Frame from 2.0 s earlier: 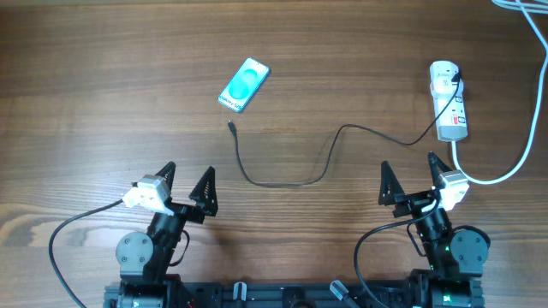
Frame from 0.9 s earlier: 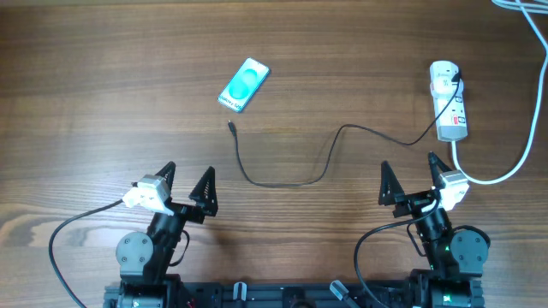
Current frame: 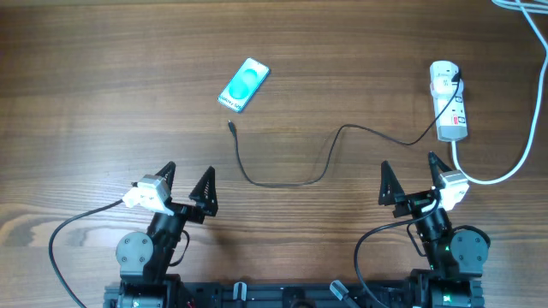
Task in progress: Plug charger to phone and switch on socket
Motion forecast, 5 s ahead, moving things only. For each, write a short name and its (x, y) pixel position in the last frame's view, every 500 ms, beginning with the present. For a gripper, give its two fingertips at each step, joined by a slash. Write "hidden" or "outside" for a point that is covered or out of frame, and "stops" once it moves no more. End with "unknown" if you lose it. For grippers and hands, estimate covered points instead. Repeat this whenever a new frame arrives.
robot's left gripper: (173, 163)/(211, 168) (173, 163)/(211, 168) (173, 163)/(211, 168) (173, 163)/(211, 168) (173, 163)/(211, 168) (173, 163)/(211, 168) (173, 163)/(211, 168) (172, 163)/(210, 168) (184, 162)/(220, 172) (191, 129)/(228, 138) (211, 85)/(249, 89)

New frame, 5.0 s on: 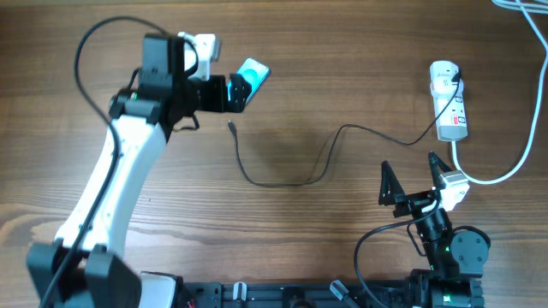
robot's left gripper: (211, 85)/(249, 89) (209, 80)/(248, 86) (209, 75)/(249, 81) (206, 63)/(246, 71) (225, 78)/(258, 94) (221, 66)/(253, 83) (225, 70)/(256, 86) (227, 76)/(257, 93) (226, 78)/(256, 95) (226, 82)/(255, 99) (226, 86)/(254, 102)

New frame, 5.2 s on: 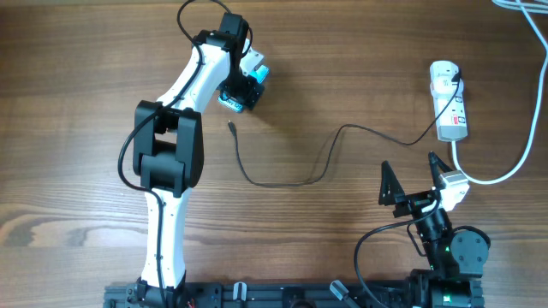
phone with turquoise screen: (244, 85) (246, 86) (246, 86) (245, 86) (245, 86) (238, 80) (232, 75) (231, 85) (235, 102) (237, 111) (237, 114)
robot's left gripper: (226, 88)/(254, 104) (229, 90)/(254, 103) (229, 90)/(253, 100) (231, 91)/(252, 99) (230, 92)/(251, 98) (228, 96)/(250, 100) (221, 91)/(246, 90) (214, 98)/(240, 94) (227, 120)/(253, 113) (230, 134)/(256, 125) (230, 134)/(257, 126)

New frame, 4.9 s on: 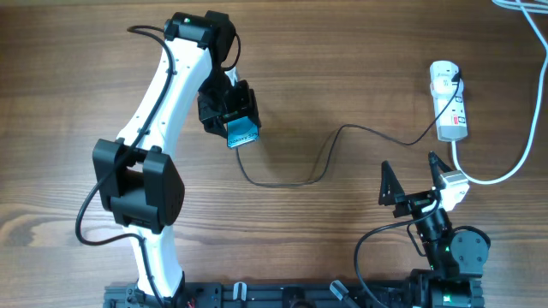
phone with turquoise screen: (236, 115) (239, 109) (246, 99) (254, 90) (255, 87) (254, 86) (254, 85) (254, 85) (255, 86) (270, 84) (297, 79)
robot's left gripper: (230, 134)/(257, 126) (234, 126)/(260, 117) (239, 113)/(263, 102) (250, 104)/(274, 91) (253, 103)/(276, 88) (254, 103)/(276, 87) (255, 102)/(276, 85) (255, 101)/(276, 83) (251, 106)/(283, 78) (217, 82)/(251, 52) (224, 107)/(253, 87)
robot's right gripper: (385, 162)/(428, 154) (386, 161)/(418, 157) (384, 162)/(387, 169) (346, 149)/(359, 157) (283, 126)/(302, 134) (260, 103)/(277, 111) (262, 95)/(273, 102) (268, 91)/(272, 95) (271, 96)/(272, 97) (294, 97)/(295, 98) (318, 83)/(318, 84)

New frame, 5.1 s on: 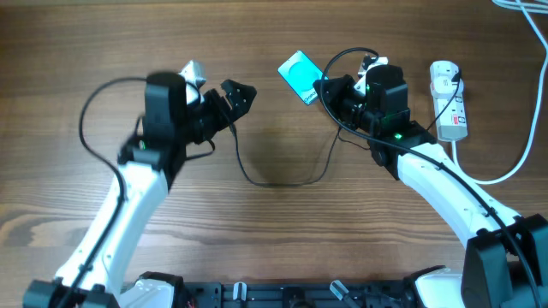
phone with turquoise screen: (302, 78) (277, 71) (259, 80) (252, 82) (248, 83) (245, 82) (243, 80) (237, 83) (218, 99) (208, 106) (209, 107)
robot's left gripper: (228, 110)/(254, 91) (250, 116)/(260, 99) (246, 107)/(248, 84) (249, 84)/(250, 61) (252, 80)/(253, 59) (252, 75)/(252, 60) (251, 71)/(251, 68) (251, 78)/(251, 78) (225, 99)/(225, 99) (215, 98)/(215, 98) (217, 102)/(217, 101)
robot's right gripper: (316, 84)/(317, 85) (291, 79)/(291, 79) (273, 87)/(274, 88) (270, 90)/(270, 91) (265, 91)/(265, 92) (264, 91)/(264, 92) (263, 89)/(263, 89) (276, 78)/(286, 96) (288, 115)/(304, 129) (290, 124)/(309, 134) (294, 123)/(316, 132)

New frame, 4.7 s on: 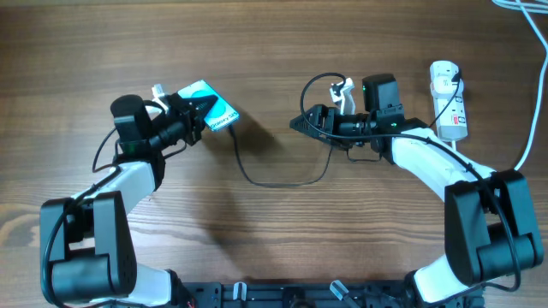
phone with turquoise screen: (208, 106) (210, 107) (207, 91) (208, 92) (208, 92) (190, 87) (172, 83) (161, 80) stops
robot's left gripper: (215, 99)/(215, 99) (217, 101)/(217, 101) (215, 86)/(215, 85) (216, 87)/(216, 87) (216, 87)/(216, 87) (190, 79)/(190, 79) (179, 75)/(179, 75) (169, 74)/(169, 74) stops
robot's right gripper: (292, 125)/(313, 134) (296, 117)/(319, 125) (287, 119)/(314, 123) (289, 117)/(317, 123) (293, 122)/(316, 124) (262, 143)/(290, 134) (238, 135)/(265, 121) (229, 141)/(247, 129) (226, 137)/(241, 128) (224, 137)/(236, 129) (229, 132)/(233, 130)

